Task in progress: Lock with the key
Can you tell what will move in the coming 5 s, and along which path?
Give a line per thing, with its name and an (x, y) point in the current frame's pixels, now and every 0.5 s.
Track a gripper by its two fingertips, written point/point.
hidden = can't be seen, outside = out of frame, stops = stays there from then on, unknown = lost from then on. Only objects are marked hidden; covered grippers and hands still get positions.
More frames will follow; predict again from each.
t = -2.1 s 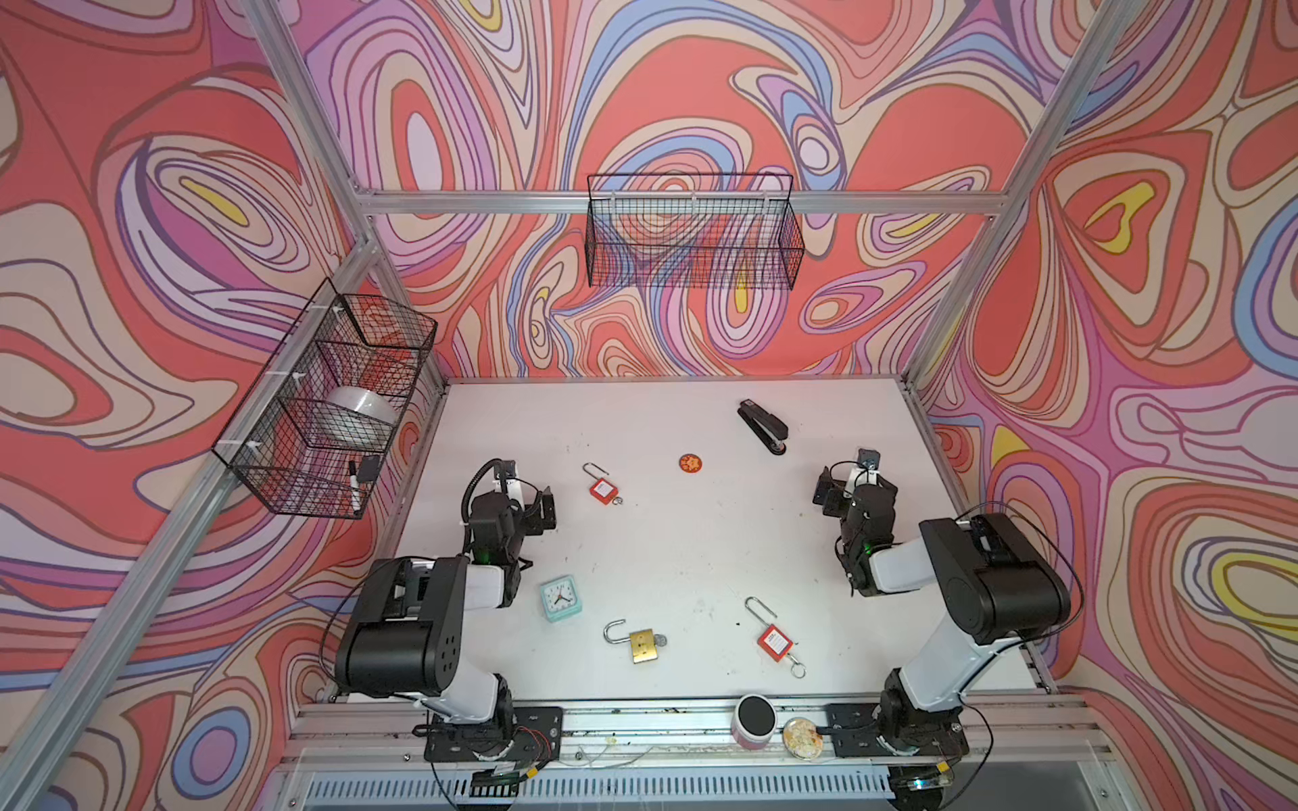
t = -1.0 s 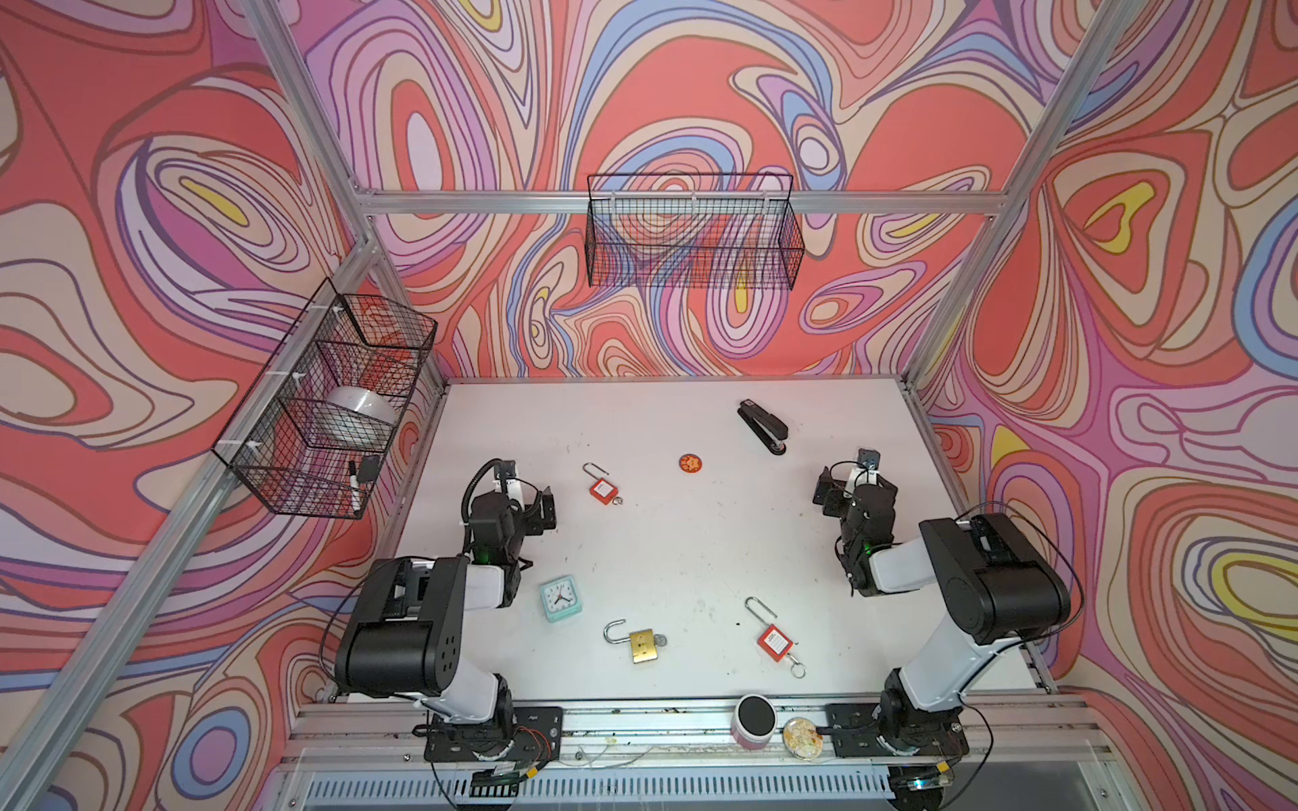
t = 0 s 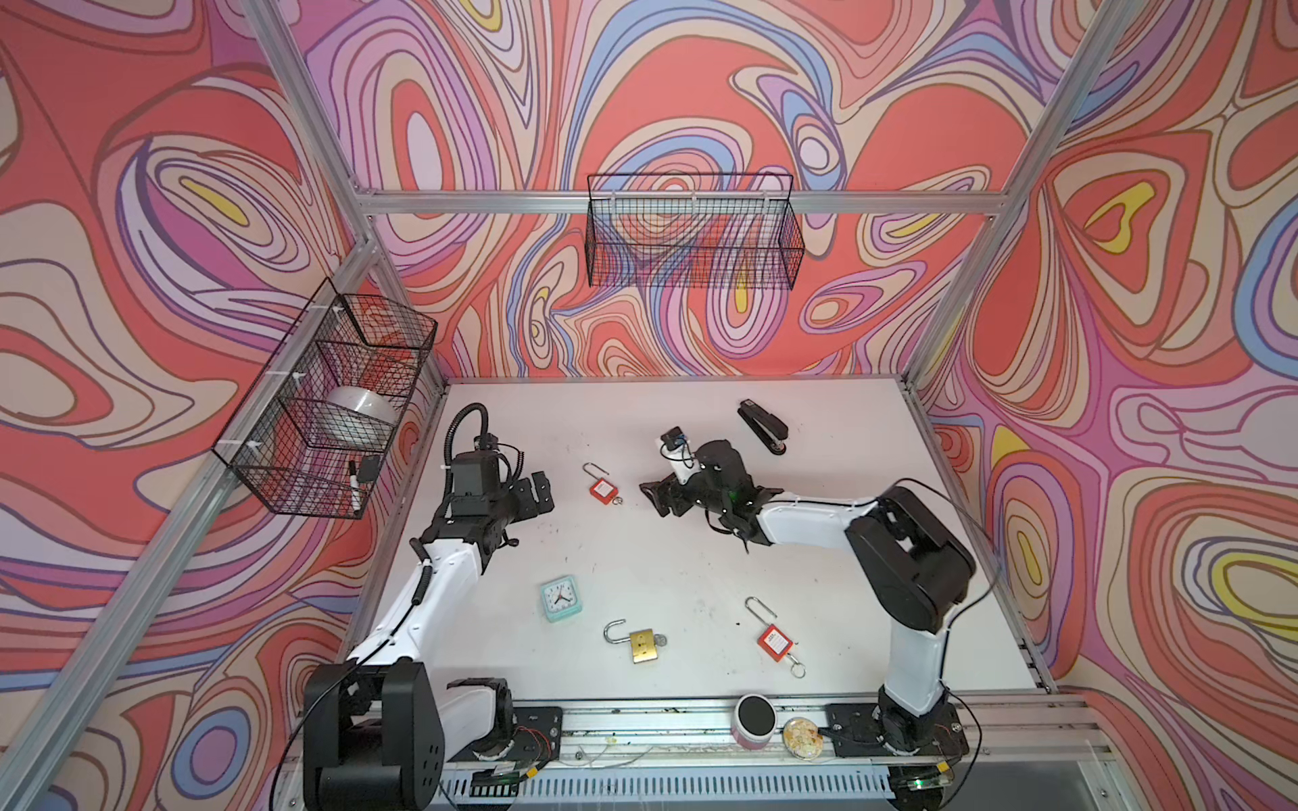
red padlock: (600, 485) (600, 485) (600, 483) (598, 481) (604, 489) (609, 491) (608, 490) (606, 489) (596, 436) (593, 398) (597, 388)
small silver key: (617, 501) hidden hidden hidden hidden hidden hidden hidden (623, 446) (618, 405) (623, 397)
robot's left gripper: (498, 496)/(546, 483) (510, 508)/(555, 492) (513, 512)/(556, 495) (523, 513)/(560, 493) (566, 500)/(585, 483) (594, 492)/(605, 481) (596, 489)/(607, 478) (601, 482)/(606, 477) (593, 429)/(596, 425) (584, 380)/(586, 378) (592, 378)/(594, 376)
robot's right gripper: (644, 485)/(673, 463) (605, 500)/(626, 480) (594, 500)/(611, 481) (598, 492)/(608, 482) (609, 500)/(618, 490) (603, 498)/(612, 488) (598, 496)/(606, 485) (598, 497)/(607, 486) (640, 438)/(653, 432) (634, 403)/(635, 405) (610, 396)/(610, 398)

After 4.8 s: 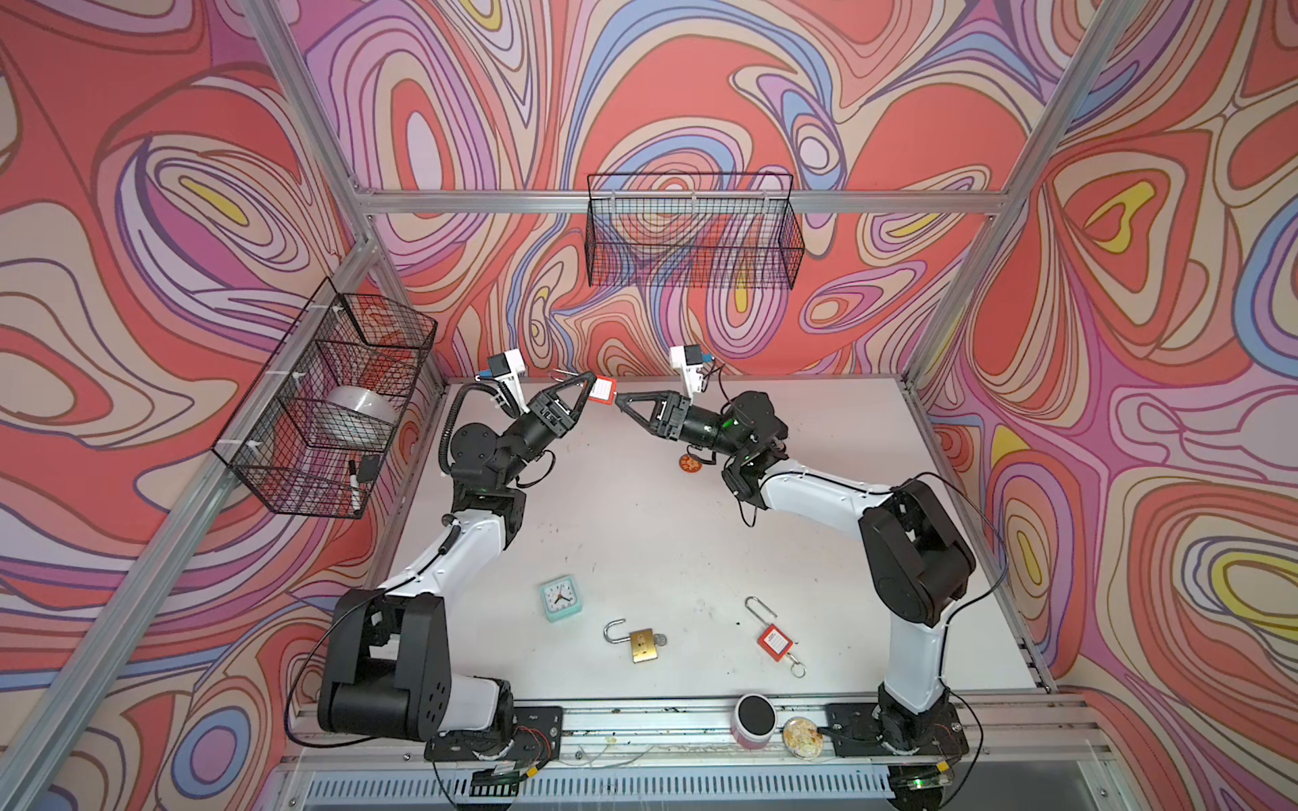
red padlock: (596, 389) (598, 387) (598, 387) (602, 386) (617, 385) (622, 393) (623, 400) (620, 401) stops
robot's left gripper: (590, 377)/(592, 376) (594, 379)/(596, 377) (593, 383)/(597, 382) (587, 396)/(601, 397) (566, 396)/(576, 395) (574, 378)/(576, 379) stops

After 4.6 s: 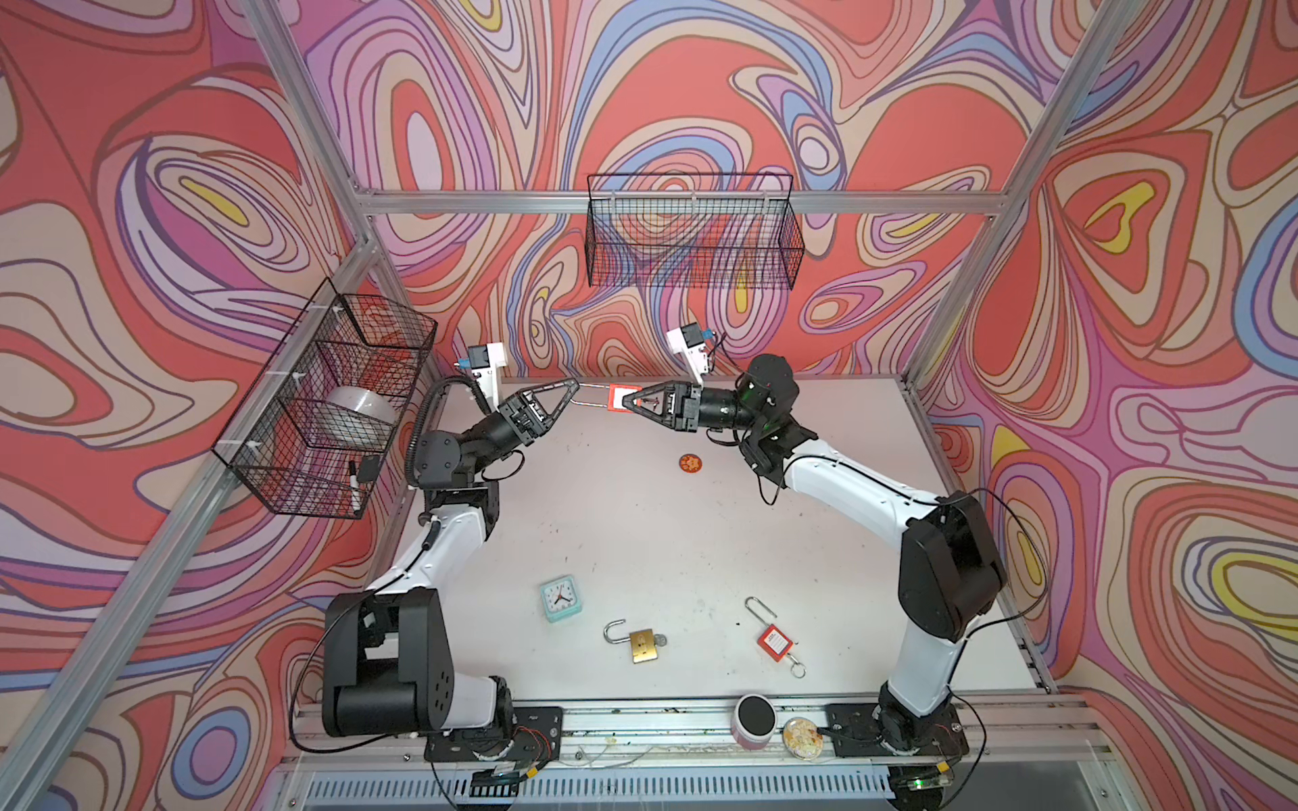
robot's left gripper: (576, 383)/(576, 384) (582, 385)/(582, 385) (588, 387)/(588, 388) (594, 386)/(595, 388) (600, 393)/(601, 395) stops
robot's right gripper: (623, 400)/(623, 399) (616, 400)/(615, 400) (609, 405)/(608, 404) (608, 403)/(608, 403) (604, 407)/(604, 407) (604, 408)/(604, 406) (625, 393)/(626, 391) (627, 413)/(631, 412) (632, 429)/(645, 422) (658, 448)/(678, 435) (641, 403)/(650, 396)

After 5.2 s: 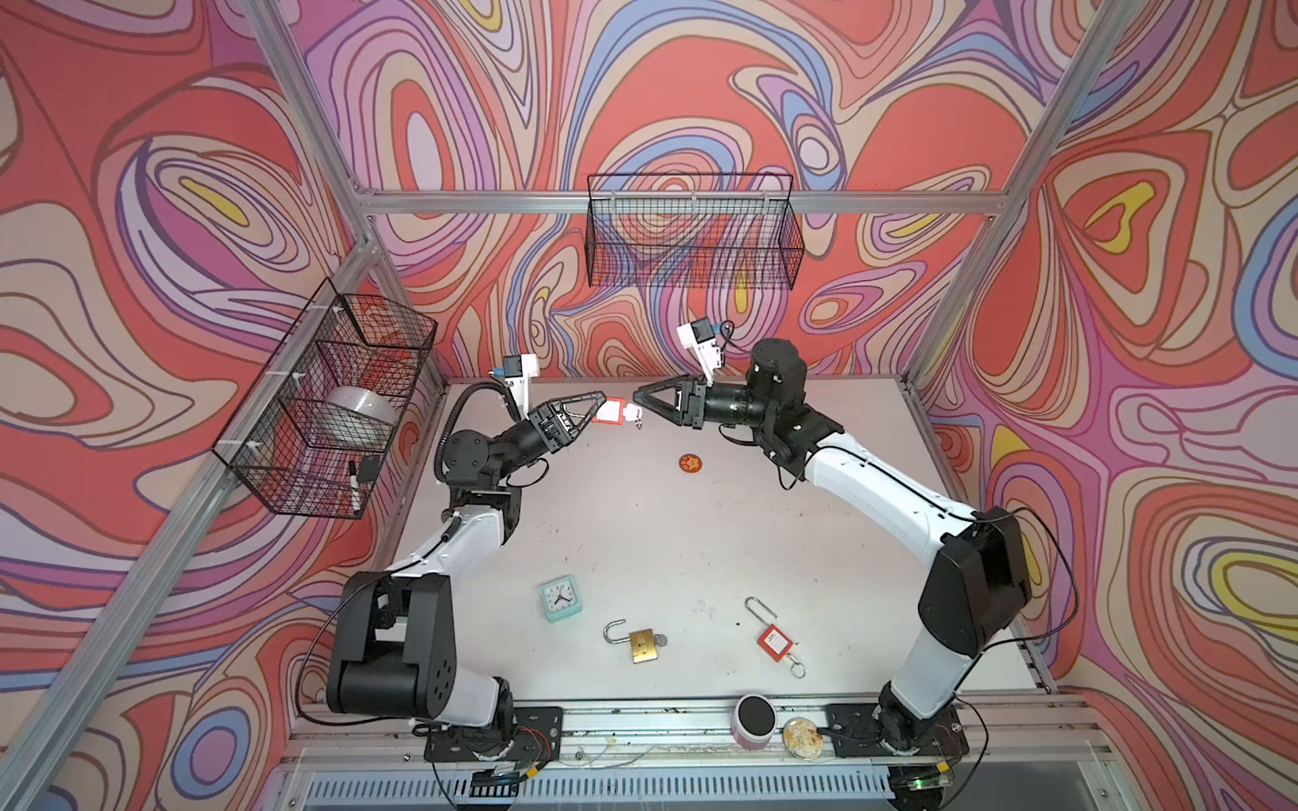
red padlock: (604, 410) (605, 411) (606, 412) (615, 419) (607, 417) (608, 446) (615, 483) (621, 492) stops
small silver key: (633, 414) (633, 416) (633, 418) (641, 423) (668, 435) (694, 450) (711, 457) (713, 462) (708, 469) stops
robot's left gripper: (603, 396)/(603, 397) (603, 396)/(603, 397) (604, 398)/(604, 398) (611, 403)/(611, 403) (600, 397)/(600, 397) (605, 436)/(607, 435) (612, 475)/(616, 473) (624, 478)/(629, 475) (625, 493)/(630, 490) (623, 495)/(632, 491) (614, 489)/(631, 482)
robot's right gripper: (635, 395)/(639, 392) (630, 406)/(631, 404) (631, 412)/(631, 412) (642, 419)/(642, 419) (676, 424)/(676, 424) (704, 444)/(704, 444) (722, 457)/(722, 457) (723, 465)/(723, 465) (716, 473)/(716, 473) stops

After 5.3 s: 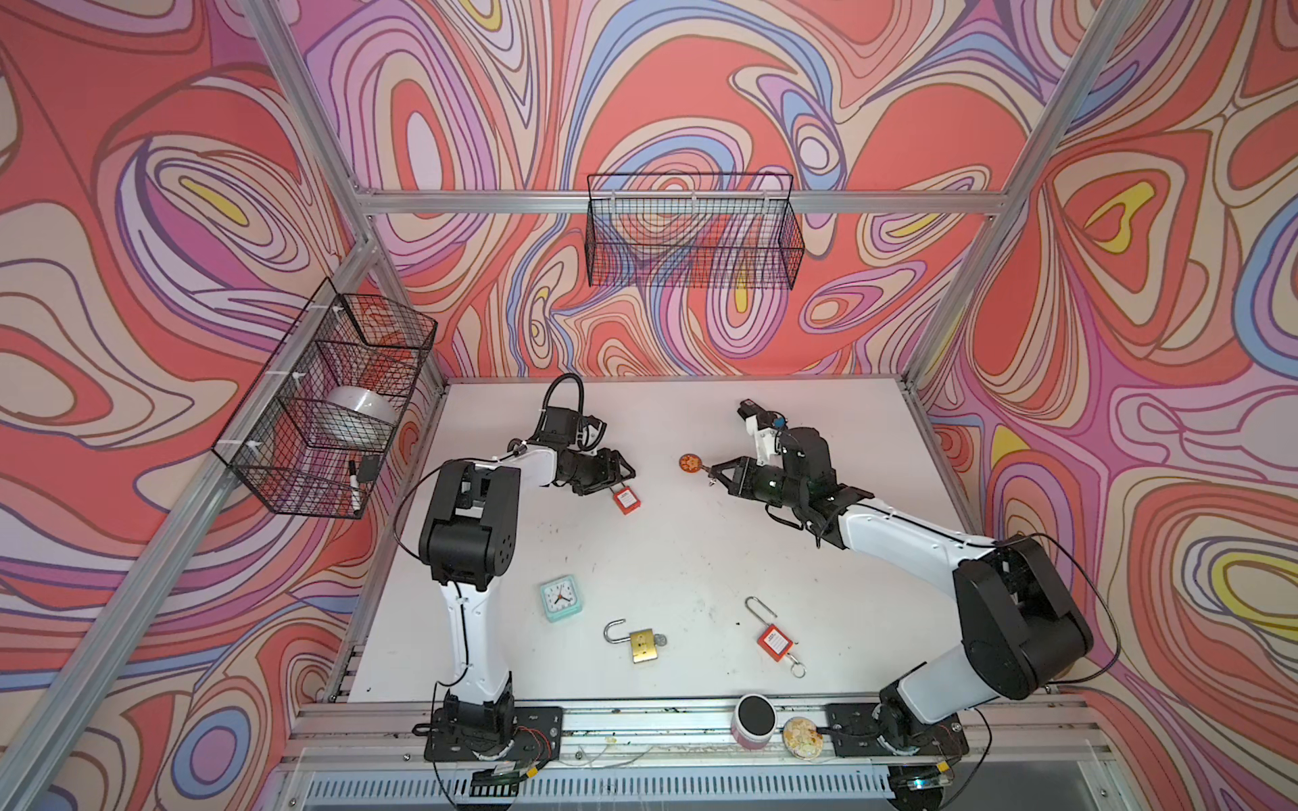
small silver key: (706, 470) (706, 470) (706, 470) (702, 474) (685, 493) (665, 509) (655, 499) stops
robot's left gripper: (615, 482)/(635, 474) (626, 478)/(646, 471) (627, 479)/(647, 471) (628, 480)/(648, 472) (616, 466)/(638, 459) (600, 499)/(623, 491) stops
robot's right gripper: (713, 470)/(713, 470) (712, 468)/(712, 468) (712, 468)/(712, 468) (711, 469)/(711, 469) (694, 491)/(694, 491) (670, 508)/(670, 508) (659, 495)/(659, 495) (659, 500)/(659, 500) (655, 499)/(662, 507) (673, 483)/(689, 493) (719, 513)/(748, 517)

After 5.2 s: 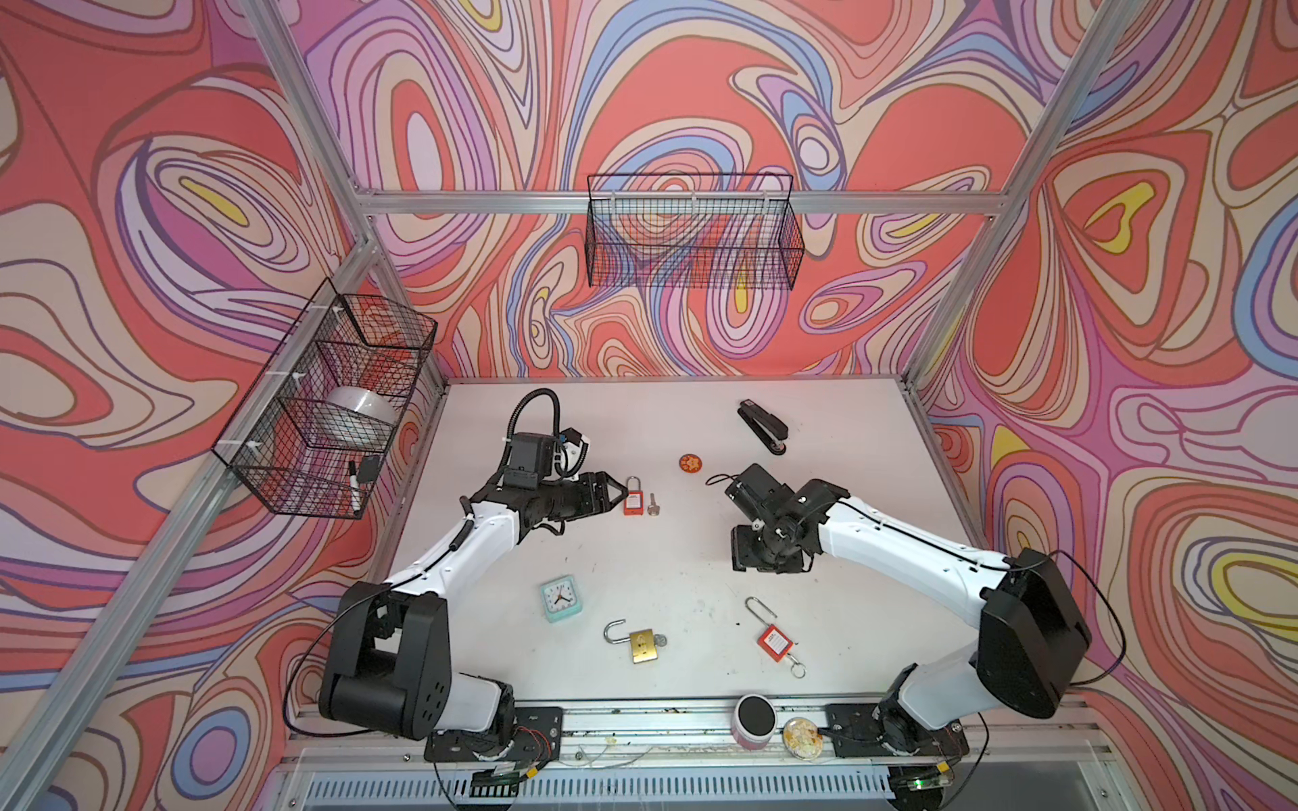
red padlock: (771, 635) (771, 636) (767, 641) (755, 636) (727, 599) (690, 551) (664, 524) (656, 516) stops
silver key with ring: (795, 665) (795, 666) (787, 671) (767, 664) (737, 621) (700, 572) (674, 544) (670, 536) (667, 531) hidden hidden
robot's left gripper: (603, 499)/(626, 492) (607, 507)/(632, 502) (608, 510)/(634, 505) (609, 507)/(635, 503) (622, 500)/(645, 492) (630, 500)/(651, 491) (637, 501)/(654, 493) (643, 502)/(655, 496) (649, 501)/(657, 497) stops
robot's right gripper: (736, 560)/(768, 562) (756, 629)/(794, 630) (751, 642)/(782, 642) (749, 648)/(769, 646) (713, 599)/(731, 594) (683, 542)/(698, 535) (658, 527)/(670, 516) (648, 514)/(659, 503) stops

